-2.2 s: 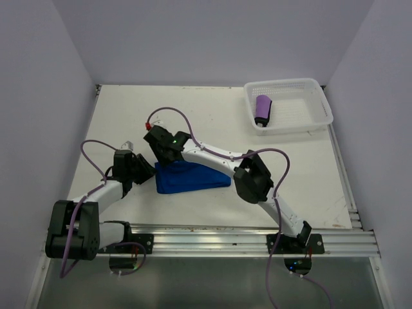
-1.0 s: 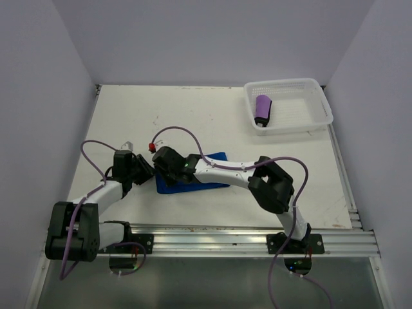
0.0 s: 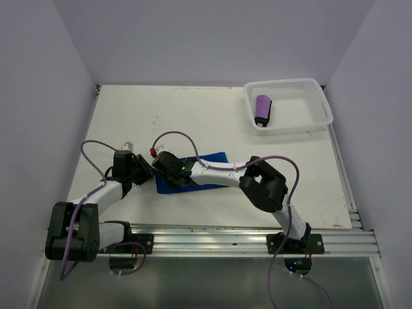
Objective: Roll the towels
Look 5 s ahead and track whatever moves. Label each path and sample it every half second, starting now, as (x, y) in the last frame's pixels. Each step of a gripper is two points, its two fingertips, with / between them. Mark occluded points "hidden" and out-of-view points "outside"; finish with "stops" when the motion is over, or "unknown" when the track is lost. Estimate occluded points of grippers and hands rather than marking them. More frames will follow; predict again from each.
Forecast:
blue towel: (192, 173) (192, 173) (191, 174) (191, 174) (191, 174) (191, 174) (189, 174) (190, 176) (198, 178) (207, 180) (205, 180)
robot's left gripper: (152, 175)/(156, 171) (152, 175)/(156, 171) (152, 175)/(156, 171) (149, 171)/(154, 167) (134, 147)/(141, 142) (134, 142)/(141, 138) (138, 142)/(145, 138) (142, 143)/(149, 139) (163, 147)/(170, 144) (193, 167)/(200, 166) (197, 174)/(204, 173)
robot's right gripper: (171, 182)/(171, 182) (165, 185)/(165, 185) (162, 190)/(166, 187) (180, 185)/(191, 178) (229, 161)/(245, 160) (223, 167)/(237, 169) (219, 175)/(230, 177) (218, 184)/(221, 184) (230, 186)/(230, 186) (239, 188)/(240, 188) (235, 183)/(235, 183)

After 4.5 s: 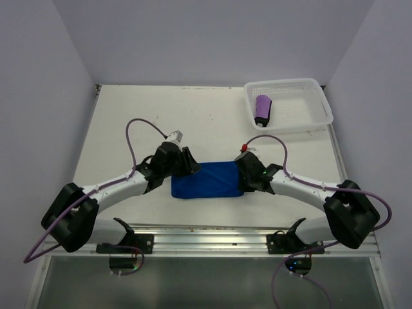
blue towel: (207, 180) (205, 180) (201, 182) stops
robot's left gripper: (193, 168)/(200, 167) (197, 174)/(204, 173) (194, 173)/(201, 171) (190, 178)/(197, 176) (190, 194)/(197, 194) (198, 196)/(207, 198) (208, 187)/(219, 188) (202, 190)/(213, 190) (207, 191)/(209, 191) stops
robot's right gripper: (240, 187)/(240, 187) (234, 183)/(235, 183) (226, 187)/(227, 187) (217, 190)/(221, 189) (210, 192)/(219, 191) (209, 187)/(220, 190) (209, 186)/(219, 190) (208, 186)/(219, 190) (211, 177)/(223, 181) (215, 166)/(226, 169) (215, 166)/(227, 168)

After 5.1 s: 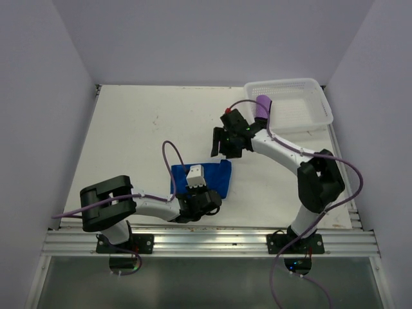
blue towel: (200, 180) (200, 180) (200, 180) (200, 180) (204, 178) (207, 180) (209, 184) (207, 184) (205, 184) (204, 185) (202, 185)
robot's left gripper: (208, 191)/(209, 191) (208, 191)/(209, 191) (208, 191)/(210, 191) (208, 191)/(210, 191) (202, 194)/(209, 193) (189, 179)/(199, 176) (198, 173)/(208, 170) (193, 169)/(202, 164) (171, 171)/(180, 165) (165, 160)/(173, 153) (196, 151)/(203, 146)
robot's right gripper: (213, 155)/(226, 157) (233, 176)/(245, 180) (224, 181)/(233, 187) (216, 189)/(225, 194) (220, 190)/(222, 191) (229, 190)/(231, 190) (228, 191)/(231, 190) (230, 188)/(233, 188) (225, 192)/(228, 191) (227, 193)/(229, 192) (223, 192)/(226, 191)

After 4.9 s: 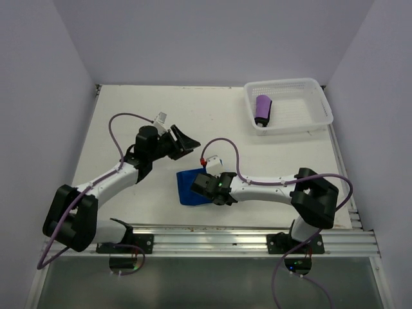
robot's left gripper: (193, 149)/(199, 144) (208, 160)/(214, 155) (207, 169)/(214, 163) (213, 162)/(219, 156) (210, 169)/(217, 164) (213, 161)/(220, 158) (215, 163)/(216, 162) (213, 167)/(213, 167) (208, 168)/(208, 168) (205, 169)/(205, 169) (204, 170)/(204, 170)
robot's right gripper: (223, 192)/(226, 191) (223, 193)/(226, 192) (225, 194)/(227, 193) (222, 192)/(225, 191) (223, 192)/(225, 191) (223, 192)/(225, 191) (223, 192)/(225, 191) (223, 191)/(226, 189) (212, 195)/(229, 189) (232, 181)/(235, 182) (219, 185)/(221, 185)

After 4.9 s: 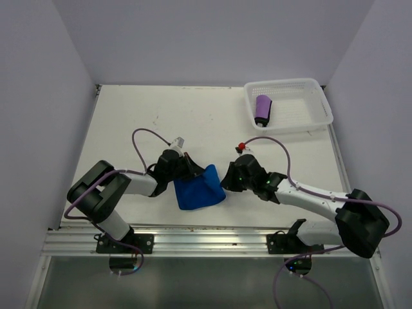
blue towel: (199, 189) (197, 189) (196, 190) (196, 190) (196, 190) (196, 190) (196, 190) (196, 190) (199, 190) (212, 189) (212, 189)
robot's left gripper: (204, 170)/(204, 170) (201, 172)/(201, 172) (184, 164)/(189, 162) (195, 160)/(197, 159) (202, 184)/(202, 184) (203, 184)/(203, 184) (202, 184)/(202, 184) (200, 184)/(200, 184) (199, 184)/(200, 184) (202, 174)/(203, 174) (202, 171)/(204, 170)
robot's right gripper: (221, 184)/(223, 184) (211, 192)/(213, 192) (208, 194)/(210, 194) (208, 194)/(210, 194) (208, 194)/(210, 194) (208, 193)/(223, 192) (206, 197)/(223, 198) (203, 196)/(214, 198) (212, 196)/(217, 196) (226, 194)/(231, 193) (225, 194)/(229, 192)

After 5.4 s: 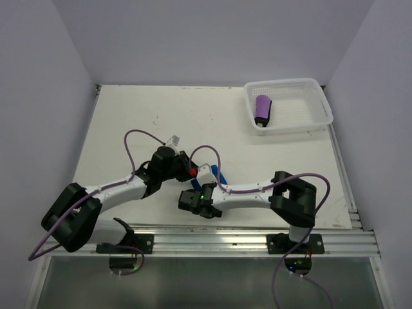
blue towel: (210, 187) (211, 189) (207, 188) (206, 188) (205, 188) (204, 190) (202, 191) (199, 193) (197, 195) (195, 196) (194, 196)
robot's left gripper: (202, 172)/(204, 171) (195, 171)/(197, 170) (203, 162)/(204, 161) (210, 171)/(211, 170) (204, 170)/(205, 169) (200, 170)/(202, 169) (194, 175)/(195, 174) (192, 176)/(193, 176) (188, 179)/(189, 178) (181, 182)/(183, 182) (176, 179)/(178, 178)
robot's right gripper: (223, 194)/(227, 192) (221, 198)/(225, 196) (218, 197)/(222, 195) (217, 197)/(221, 196) (210, 197)/(220, 193) (204, 196)/(224, 189) (216, 186)/(231, 186) (211, 189)/(222, 190) (205, 202)/(216, 200) (201, 206)/(213, 202) (198, 208)/(210, 202)

